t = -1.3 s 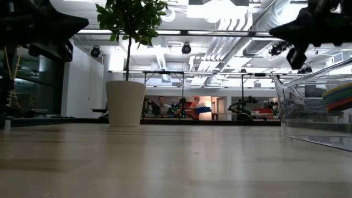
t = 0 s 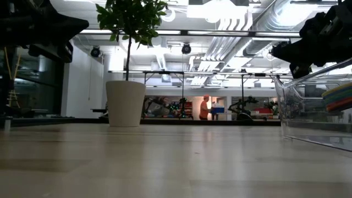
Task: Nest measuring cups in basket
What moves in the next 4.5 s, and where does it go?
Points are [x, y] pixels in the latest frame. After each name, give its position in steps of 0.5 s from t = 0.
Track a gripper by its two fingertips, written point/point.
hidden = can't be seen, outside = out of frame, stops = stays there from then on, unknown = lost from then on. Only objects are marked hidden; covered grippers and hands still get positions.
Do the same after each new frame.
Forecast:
robot's left gripper: [89, 24]/[89, 24] [89, 26]/[89, 26] [88, 42]/[88, 42] stops

